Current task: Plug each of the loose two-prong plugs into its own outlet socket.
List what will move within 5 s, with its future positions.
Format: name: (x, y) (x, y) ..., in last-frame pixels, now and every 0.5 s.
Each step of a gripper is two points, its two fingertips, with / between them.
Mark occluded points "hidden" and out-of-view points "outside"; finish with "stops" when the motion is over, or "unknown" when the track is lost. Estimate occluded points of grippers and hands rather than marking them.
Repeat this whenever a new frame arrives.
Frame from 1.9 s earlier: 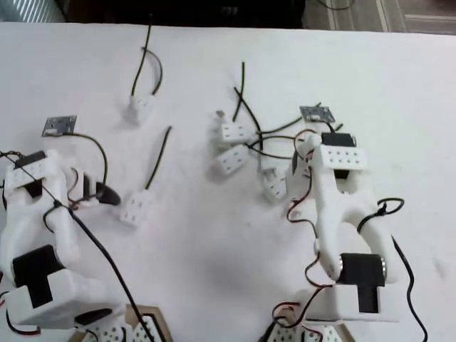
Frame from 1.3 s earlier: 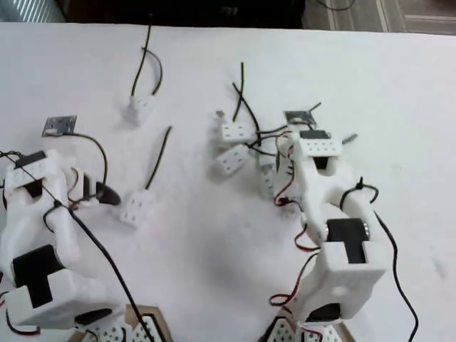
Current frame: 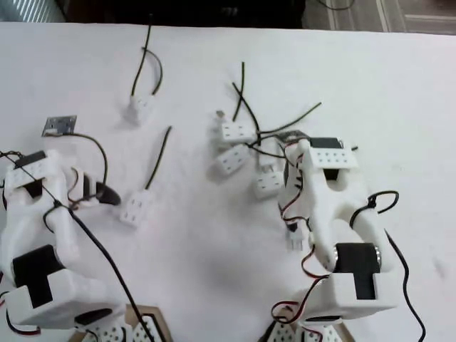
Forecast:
white two-prong plug with wire: (295, 232) (295, 234) (297, 235) (299, 235) (286, 235) (265, 235) (261, 232) (255, 230) (237, 216) (213, 205) (192, 213)
left gripper: (119, 200)/(66, 199) (119, 200)/(66, 199) (119, 200)/(66, 199) (119, 200)/(66, 199) (119, 200)/(66, 199) (119, 200)/(66, 199) (119, 200)/(66, 199) (120, 200)/(66, 199) (123, 190)/(66, 192) (133, 171)/(73, 175) (151, 160)/(93, 164)
right gripper: (289, 228)/(304, 224) (283, 236)/(301, 230) (285, 238)/(303, 231) (291, 236)/(306, 230) (276, 234)/(290, 227) (256, 235)/(269, 228) (253, 233)/(266, 226) (247, 229)/(260, 222) (230, 218)/(242, 210) (207, 211)/(218, 203) (184, 214)/(196, 208)

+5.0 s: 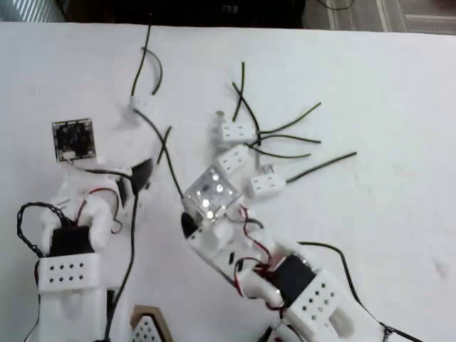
white outlet socket with wire: (135, 207) (135, 207) (135, 207) (135, 207) (135, 207) (135, 206) (140, 206) (148, 206) (156, 207) stops
white two-prong plug with wire: (192, 213) (191, 215) (202, 209) (216, 202) (223, 202) (230, 198) (239, 191) (248, 185) (256, 179) (232, 194) (184, 206)
left gripper: (151, 160)/(93, 164) (175, 186)/(119, 178) (177, 196)/(122, 185) (174, 203)/(119, 190) (158, 206)/(108, 188) (146, 209)/(106, 187) (153, 213)/(117, 191) (167, 218)/(130, 193) (180, 222)/(143, 196) (159, 202)/(113, 180) (120, 195)/(64, 183)
right gripper: (184, 214)/(196, 208) (182, 216)/(195, 209) (193, 208)/(206, 201) (207, 197)/(221, 191) (215, 196)/(229, 191) (222, 194)/(236, 189) (231, 186)/(245, 182) (240, 180)/(254, 176) (249, 174)/(263, 171) (224, 189)/(237, 185) (177, 203)/(189, 198)

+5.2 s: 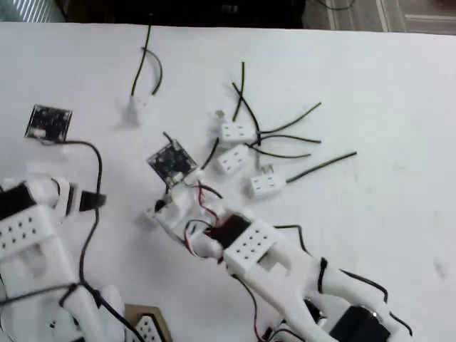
white outlet socket with wire: (160, 207) hidden hidden hidden hidden (165, 205) (165, 205) (165, 205) (163, 203) (161, 199) (138, 167)
white two-prong plug with wire: (165, 206) (147, 213) (150, 210) (151, 215) (152, 216) (153, 217) hidden hidden hidden hidden hidden
left gripper: (106, 200)/(47, 192) (108, 204)/(50, 207) (109, 205)/(50, 207) (110, 208)/(51, 207) (113, 220)/(55, 211) (115, 232)/(58, 214) (140, 230)/(91, 208) (165, 227)/(124, 203) (170, 222)/(139, 201) (162, 217)/(144, 201) (144, 186)/(123, 175)
right gripper: (157, 204)/(170, 199) (140, 214)/(151, 207) (142, 210)/(153, 203) (150, 211)/(162, 204) (183, 191)/(199, 184) (217, 170)/(235, 165) (224, 167)/(242, 163) (231, 164)/(248, 161) stops

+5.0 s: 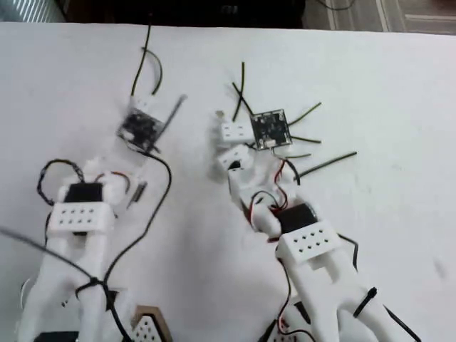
white outlet socket with wire: (138, 167) (130, 121) (142, 126) (146, 133) (152, 136) (153, 137) (153, 137) (148, 133) (142, 127) stops
white two-prong plug with wire: hidden hidden hidden hidden (163, 153) (163, 153) hidden hidden (149, 150) (144, 146) (142, 145)
left gripper: (144, 186)/(123, 175) (138, 147)/(116, 139) (149, 139)/(125, 130) (155, 133)/(109, 116) (133, 120)/(72, 103) (157, 148)/(102, 134) (179, 160)/(129, 147) (175, 152)/(126, 137) (166, 141)/(116, 124) (162, 162)/(105, 144) (147, 208)/(90, 202)
right gripper: (234, 163)/(251, 160) (234, 163)/(251, 160) (234, 165)/(251, 162) (235, 165)/(252, 162) (239, 166)/(255, 162) (252, 169)/(268, 166) (255, 170)/(271, 167) (258, 170)/(275, 168) (263, 170)/(279, 168) (265, 169)/(281, 167) (254, 157)/(270, 154)

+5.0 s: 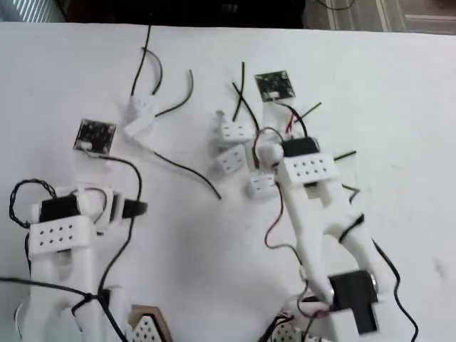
white outlet socket with wire: (238, 133) (238, 133) (237, 132) (237, 132) (235, 131) (228, 127) (234, 128) (248, 132) stops
white two-prong plug with wire: hidden (264, 160) (262, 160) (259, 159) (257, 158) hidden hidden hidden hidden hidden (351, 234)
left gripper: (147, 208)/(90, 202) (150, 213)/(93, 211) stops
right gripper: (254, 157)/(270, 154) (245, 155)/(263, 150) (246, 156)/(262, 151) (247, 157)/(261, 153) (252, 157)/(265, 153) (272, 151)/(284, 148) (314, 167)/(326, 166) (347, 219)/(359, 221) (354, 232)/(365, 235) (352, 237)/(363, 239) (347, 240)/(359, 242)

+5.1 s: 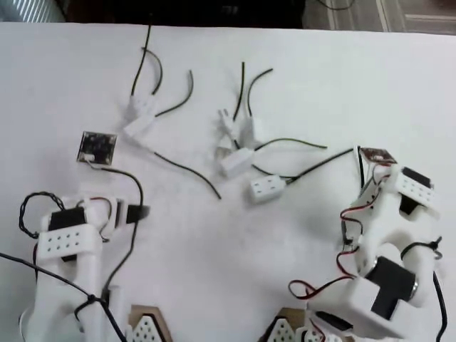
white two-prong plug with wire: (351, 234) (348, 234) (347, 234) (346, 233) (346, 228) (348, 227) (323, 204) (254, 199) (206, 209) (192, 215) (191, 226)
left gripper: (149, 212)/(93, 210) (149, 212)/(93, 210) (149, 212)/(93, 210) (149, 212)/(93, 210) (149, 212)/(93, 210) (149, 212)/(93, 210) (149, 212)/(93, 210) (148, 202)/(91, 202) (146, 190)/(88, 193) (154, 173)/(94, 174) (176, 196)/(122, 183)
right gripper: (346, 241)/(358, 243) (341, 238)/(356, 241) (339, 236)/(355, 239) (337, 232)/(354, 235) (338, 227)/(352, 230) (341, 226)/(353, 227) (316, 204)/(328, 203) (249, 204)/(260, 197) (199, 211)/(211, 204) (183, 216)/(196, 208) (180, 228)/(194, 219)

